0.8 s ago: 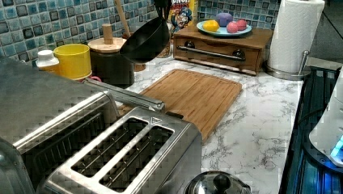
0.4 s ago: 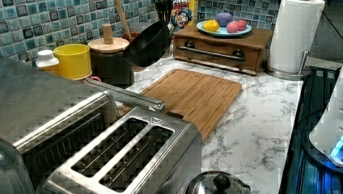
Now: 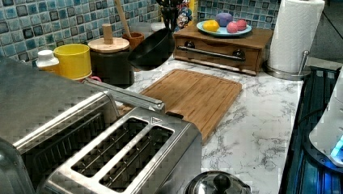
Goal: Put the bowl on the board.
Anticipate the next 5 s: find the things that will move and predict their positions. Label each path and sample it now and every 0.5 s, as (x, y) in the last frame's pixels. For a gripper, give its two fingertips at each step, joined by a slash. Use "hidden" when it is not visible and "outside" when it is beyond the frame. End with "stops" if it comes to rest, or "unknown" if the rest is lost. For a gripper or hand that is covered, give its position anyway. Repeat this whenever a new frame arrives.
black bowl: (152, 50) (188, 62) (199, 68) (199, 71) (197, 74) stops
robot gripper: (168, 34)/(172, 33) (204, 49)/(208, 49) (216, 60)/(220, 61) (217, 65)/(220, 65) (217, 70)/(220, 71) (207, 70)/(226, 75) (209, 70)/(228, 75) (211, 70)/(229, 74) (210, 70)/(229, 74) (210, 70)/(228, 74) (207, 70)/(226, 74)

